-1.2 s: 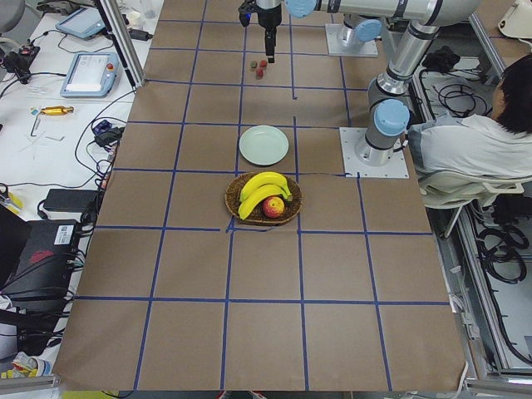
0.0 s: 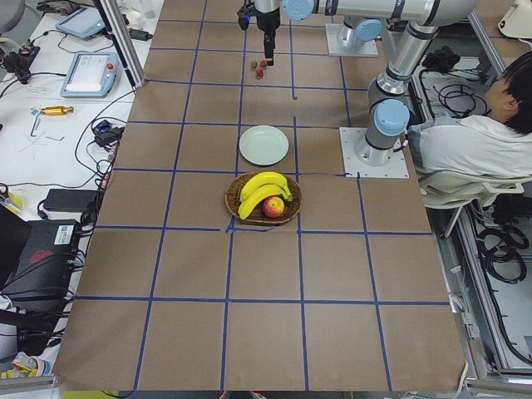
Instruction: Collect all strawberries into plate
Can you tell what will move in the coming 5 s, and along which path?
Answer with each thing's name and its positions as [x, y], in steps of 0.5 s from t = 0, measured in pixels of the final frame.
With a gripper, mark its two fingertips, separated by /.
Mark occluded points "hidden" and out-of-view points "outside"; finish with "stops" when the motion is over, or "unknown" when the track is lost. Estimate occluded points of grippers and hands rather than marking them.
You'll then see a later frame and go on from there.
robot's right gripper: outside outside outside outside outside [264, 6]/outside [258, 22]/[255, 12] [257, 46]/[254, 35] [257, 58]/[254, 49] [256, 63]/[253, 55] [256, 67]/[253, 59]

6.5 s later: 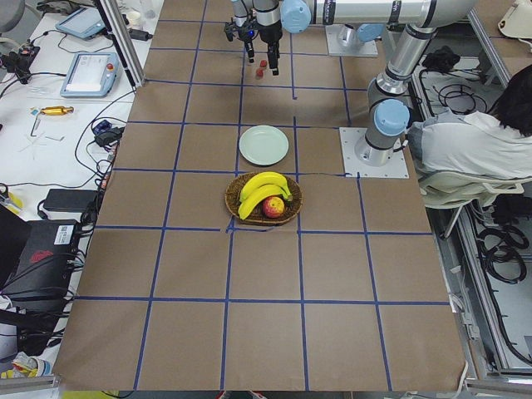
greenish strawberry: [251, 61] [251, 65] [252, 69] [255, 81] [257, 88] [258, 91] stops
robot's right gripper: [252, 64]/[250, 60] [247, 59]/[246, 55] [250, 69]/[249, 65] [255, 85]/[254, 82] [259, 93]/[257, 90] [261, 96]/[258, 90] [259, 80]/[255, 70] [257, 61]/[252, 50] [267, 63]/[259, 54] [269, 66]/[261, 56] [267, 68]/[260, 59]

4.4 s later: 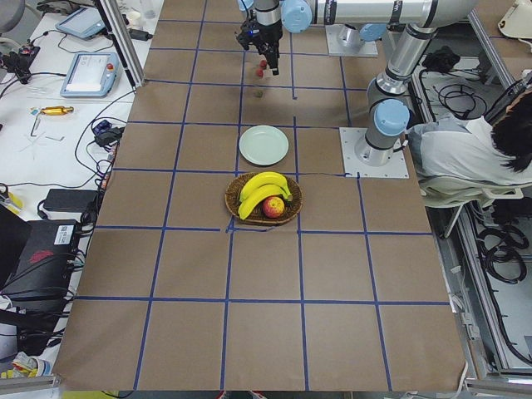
red strawberry: [263, 64] [263, 64] [263, 64] hidden hidden hidden hidden hidden hidden hidden [270, 91]
robot's right gripper: [269, 65]/[261, 56] [268, 68]/[260, 59] [265, 68]/[260, 62] [261, 64]/[258, 61] [250, 57]/[248, 53] [253, 70]/[252, 65] [265, 83]/[263, 79] [269, 90]/[268, 86] [271, 92]/[269, 88] [271, 92]/[267, 82] [268, 75]/[262, 63]

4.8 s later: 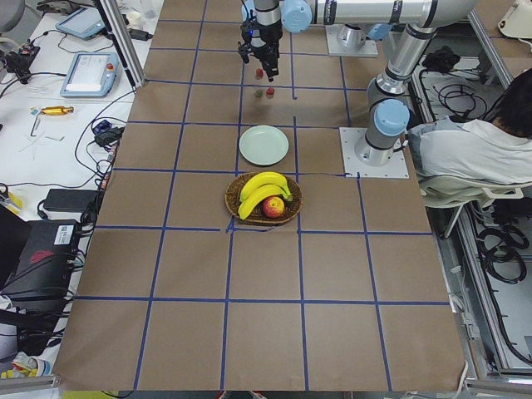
robot's right gripper: [271, 83]/[265, 71] [263, 65]/[256, 54] [265, 69]/[262, 56] [265, 77]/[264, 65] [263, 77]/[262, 67] [262, 74]/[262, 72] [257, 70]/[257, 70] [260, 71]/[259, 65] [256, 75]/[254, 63] [258, 78]/[257, 67] [259, 78]/[258, 69]

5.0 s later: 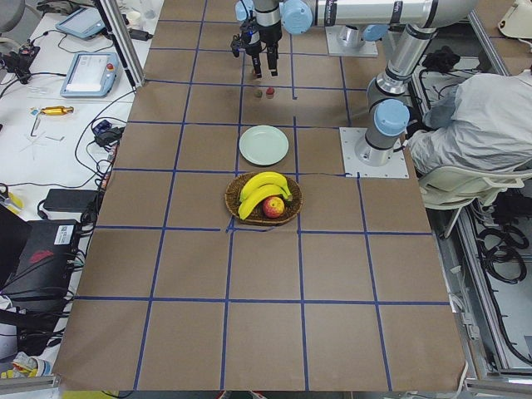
red strawberry: [255, 72] [253, 70] [251, 67] [253, 71] [257, 77] [260, 82] [264, 91] [266, 99] [267, 103] stops
robot's left gripper: [275, 76]/[275, 61] [275, 77]/[275, 61] [273, 76]/[274, 61] [270, 77]/[270, 62] [270, 80]/[270, 66] [270, 81]/[271, 67] [271, 81]/[271, 67] [271, 81]/[271, 67] [270, 81]/[271, 67] [269, 83]/[269, 69] [265, 81]/[264, 67]
robot's right gripper: [259, 78]/[258, 69] [258, 77]/[257, 72] [255, 74]/[254, 70] [249, 62]/[248, 58] [257, 71]/[256, 67] [264, 88]/[263, 84] [267, 97]/[266, 93] [268, 99]/[265, 91] [266, 86]/[262, 75] [260, 43]/[257, 31] [254, 14]/[252, 1]

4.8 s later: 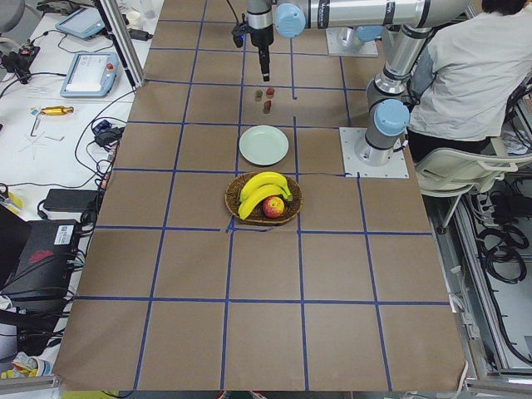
red strawberry: [267, 105] [267, 105] [267, 105] [267, 105] [267, 105] [267, 105] [267, 105] [267, 105] [265, 104] [259, 105] [248, 113]
robot's left gripper: [266, 82]/[265, 68] [262, 79]/[261, 65] [259, 89]/[259, 74] [264, 95]/[262, 81] [264, 103]/[260, 89] [267, 108]/[261, 95] [271, 109]/[264, 97] [273, 112]/[268, 102] [270, 109]/[268, 105] [263, 107]/[262, 102] [251, 115]/[250, 110]
robot's right gripper: [255, 20]/[253, 8] [253, 6]/outside [253, 3]/outside [254, 1]/outside [254, 3]/outside [255, 5]/outside [255, 8]/outside stops

